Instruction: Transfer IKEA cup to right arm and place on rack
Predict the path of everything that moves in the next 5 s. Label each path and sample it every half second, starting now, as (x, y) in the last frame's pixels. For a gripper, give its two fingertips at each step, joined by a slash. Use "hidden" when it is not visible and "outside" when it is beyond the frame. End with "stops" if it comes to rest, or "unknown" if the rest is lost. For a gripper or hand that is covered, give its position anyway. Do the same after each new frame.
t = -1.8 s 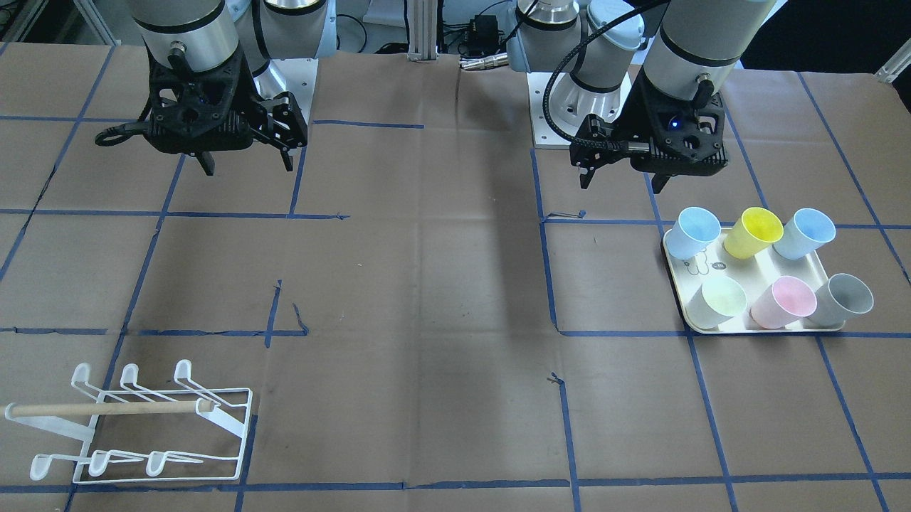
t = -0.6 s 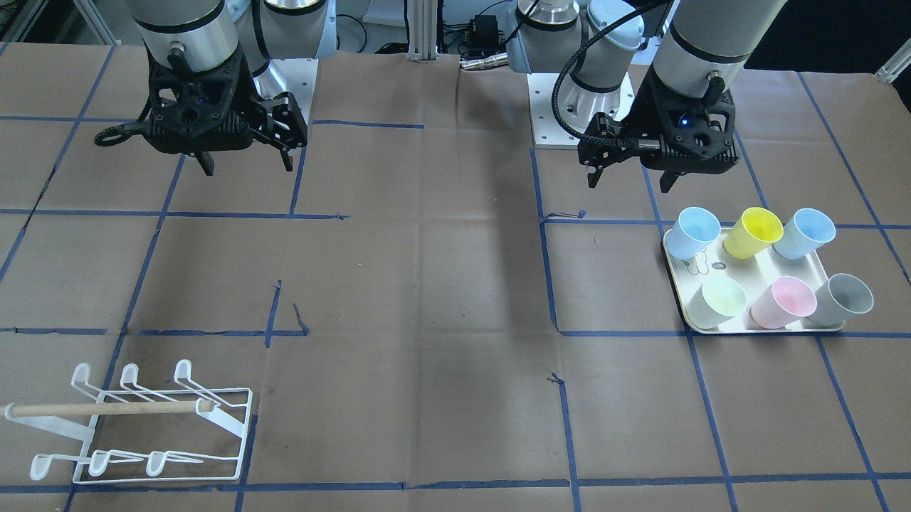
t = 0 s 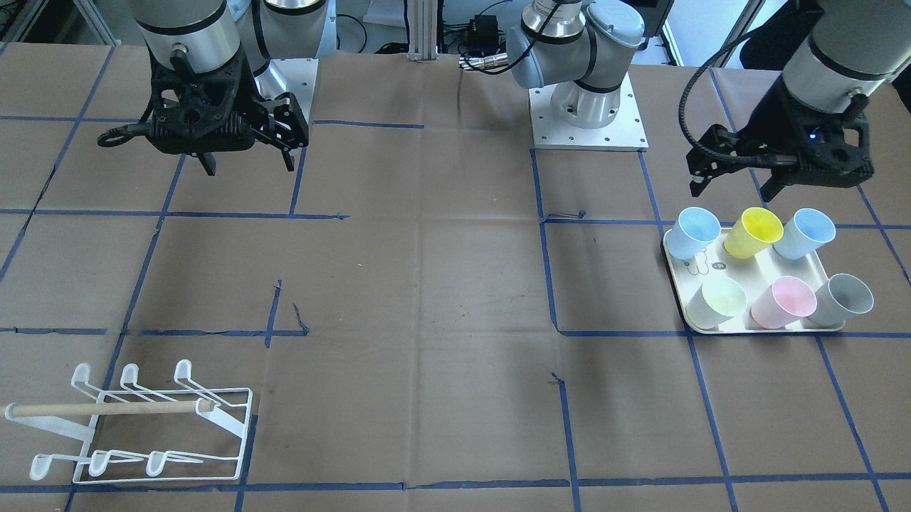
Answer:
white cup: (716, 302) (716, 302) (716, 302) (716, 302) (716, 302) (718, 302) (730, 302) (743, 303) (777, 301) (773, 301) (676, 303)
robot's left gripper: (756, 197)/(692, 193) (792, 218)/(731, 214) (774, 277)/(719, 274) (739, 295)/(688, 293) (728, 294)/(679, 291) (725, 296)/(679, 293) (721, 291)/(707, 291) (732, 290)/(731, 290) (774, 283)/(772, 283) (763, 278)/(762, 278) (680, 286)/(679, 285)
robot's right gripper: (289, 166)/(218, 170) (289, 166)/(218, 170) (288, 174)/(216, 178) (304, 230)/(230, 236) (312, 264)/(249, 263) (338, 258)/(295, 265) (374, 225)/(354, 243) (369, 213)/(364, 235) (366, 229)/(365, 245) stops

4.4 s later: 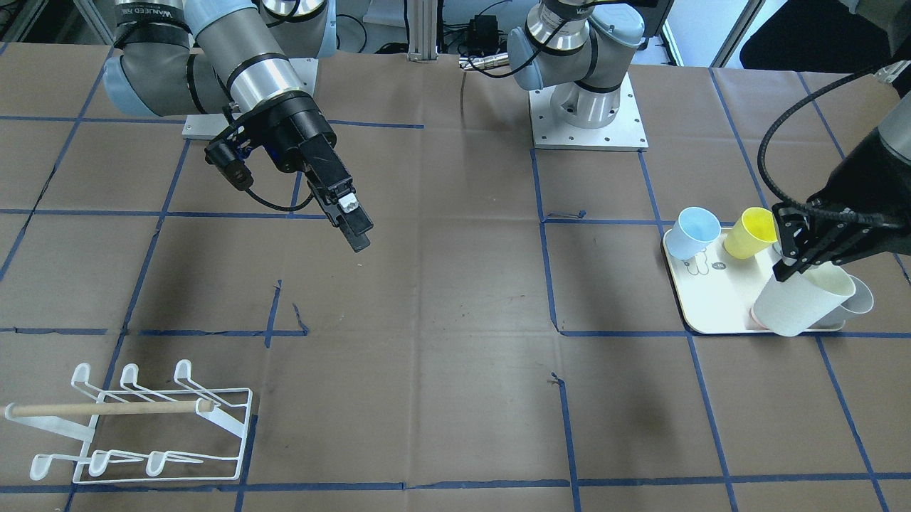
white cup: (801, 300) (704, 302) (607, 305) (510, 307) (483, 292) (457, 277) (438, 265) stops
robot's left gripper: (780, 277)/(778, 276) (709, 280)/(707, 280) (586, 304)/(585, 302) (497, 274)/(495, 273) (445, 244)/(444, 243) (435, 238)/(433, 237) (431, 234)/(430, 233) (429, 230)/(428, 229) (429, 230)/(428, 228) (432, 232)/(430, 229) (464, 253)/(427, 210)
robot's right gripper: (365, 231)/(364, 247) (364, 233)/(363, 248) (364, 231)/(366, 246) (366, 232)/(371, 243) (374, 232)/(378, 242) (405, 238)/(404, 246) (419, 263)/(415, 268) (428, 278)/(422, 280) (432, 283)/(426, 283) stops

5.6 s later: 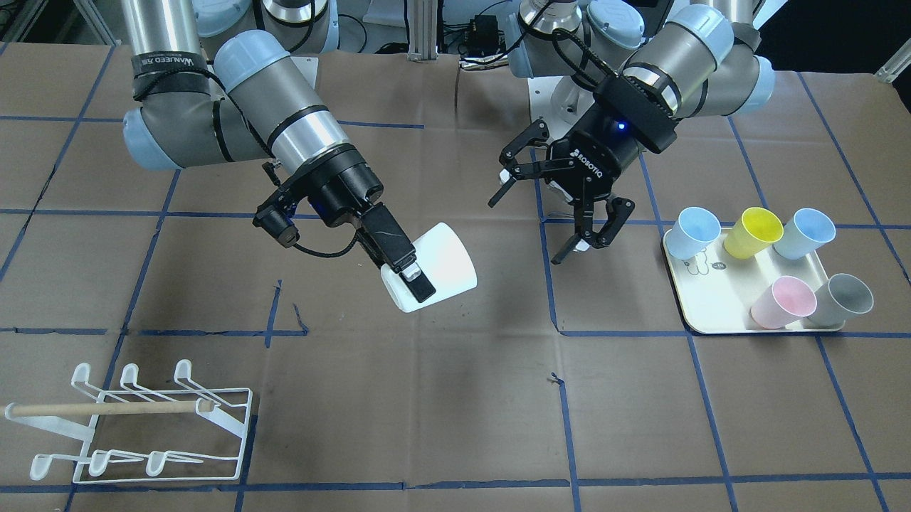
white cup: (428, 267) (335, 328) (242, 389) (196, 421) (156, 450) (136, 465) (138, 465) (141, 465) (153, 468) (166, 472) (174, 474)
robot's left gripper: (549, 263)/(491, 210) (636, 290)/(566, 254) (693, 265)/(622, 255) (677, 205)/(608, 206) (672, 190)/(604, 192) (708, 185)/(642, 186) (753, 173)/(696, 173) (744, 183)/(691, 182) (727, 206)/(679, 205) (712, 225)/(667, 223) (698, 226)/(655, 223)
robot's right gripper: (428, 295)/(421, 297) (347, 346)/(340, 351) (239, 417)/(216, 423) (178, 468)/(134, 468) (146, 496)/(89, 497) (143, 489)/(87, 487) (142, 494)/(89, 491) (154, 490)/(96, 486) (160, 483)/(87, 479) (162, 444)/(86, 447) (238, 333)/(183, 359)

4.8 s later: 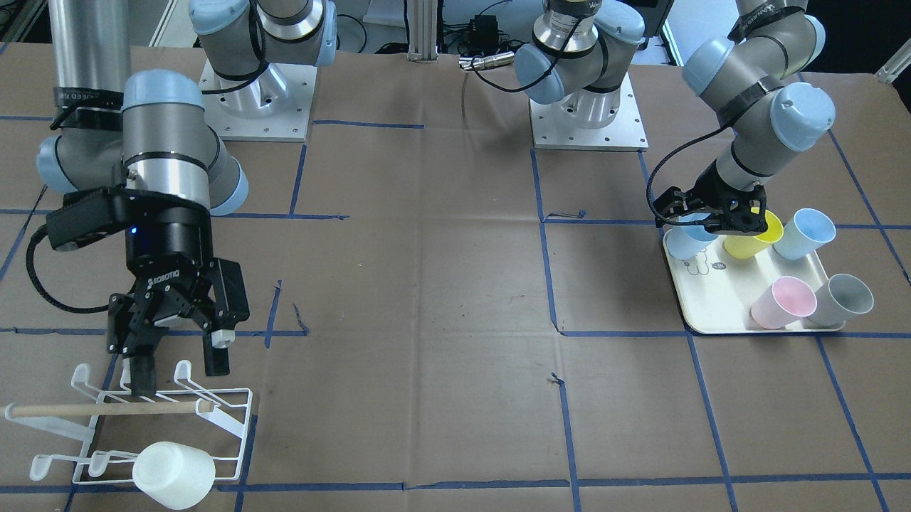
light blue cup: (692, 233) (691, 235) (712, 239) (754, 246) (763, 277) (771, 308) (693, 311) (605, 309) (528, 305) (499, 286) (469, 266)
robot's left gripper: (703, 226)/(659, 224) (692, 226)/(659, 225) (683, 230)/(679, 229) (738, 234)/(737, 234) (816, 245)/(814, 244) (764, 282)/(762, 281) (675, 286)/(673, 285) (577, 293)/(575, 291) (511, 271)/(510, 269) (460, 239)/(459, 237) (448, 231)/(447, 229)
robot's right gripper: (212, 378)/(145, 396) (274, 289)/(243, 320) (295, 257)/(294, 286) (295, 250)/(304, 278) (289, 256)/(304, 280) (288, 257)/(303, 281) (288, 257)/(303, 281) (288, 257)/(303, 281) (288, 259)/(303, 282) (299, 281)/(311, 292) (351, 278)/(354, 282)

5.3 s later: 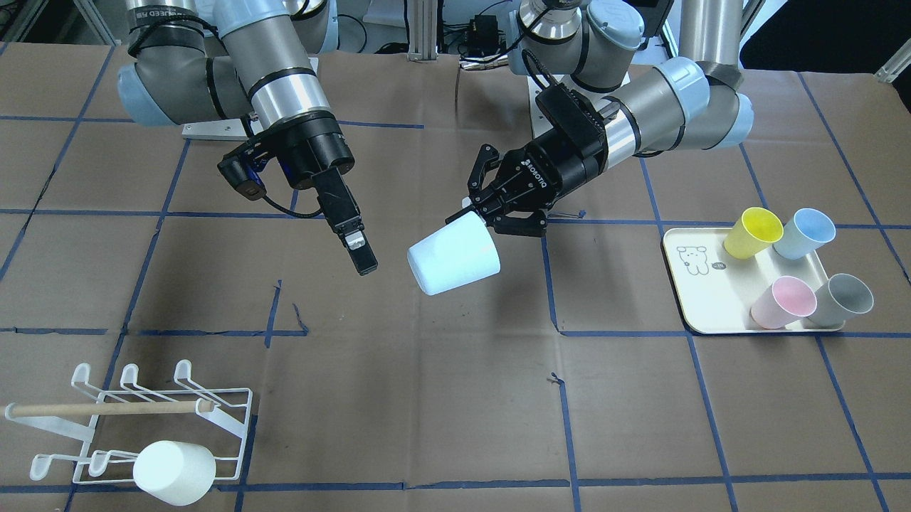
light blue cup: (454, 256) (454, 256) (454, 256) (454, 256) (454, 256) (454, 256) (455, 256) (428, 269) (388, 288) (348, 307) (240, 348)
robot's left gripper: (448, 230)/(447, 228) (449, 229)/(448, 228) (449, 230)/(448, 228) (449, 230)/(448, 228) (449, 231)/(448, 229) (449, 232)/(448, 230) (449, 231)/(448, 229) (460, 243)/(441, 215) (512, 263)/(467, 204) (592, 297)/(534, 244) (654, 353)/(584, 318)
robot's right gripper: (369, 269)/(370, 271) (391, 247)/(391, 251) (412, 240)/(410, 244) (423, 251)/(418, 251) (447, 262)/(437, 260) (450, 267)/(440, 264) (454, 270)/(445, 268) (454, 269)/(445, 267) (447, 275)/(440, 272) (365, 314)/(361, 313) (262, 361)/(245, 362)

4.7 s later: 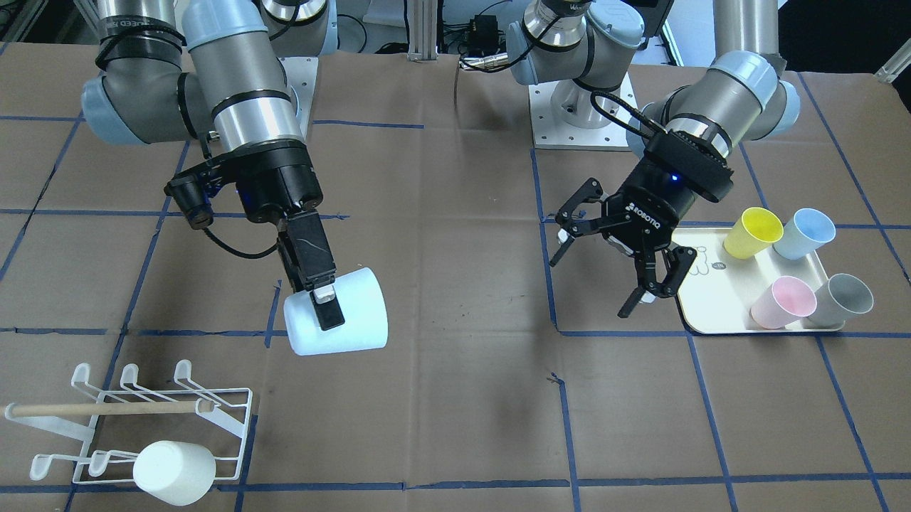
light blue cup: (336, 313) (196, 364) (56, 416) (17, 431) (4, 442) (13, 452) (23, 462) (34, 468) (47, 470) (60, 471) (60, 471)
robot's left gripper: (615, 314)/(552, 266) (664, 365)/(590, 338) (678, 316)/(604, 307) (664, 218)/(596, 216) (655, 195)/(591, 199) (651, 195)/(588, 201) (655, 201)/(591, 207) stops
robot's right gripper: (337, 324)/(329, 326) (207, 384)/(185, 384) (43, 430)/outside outside outside (6, 490)/outside (26, 491)/outside (45, 483)/outside (31, 483)/outside (0, 460)/outside (52, 396)/outside

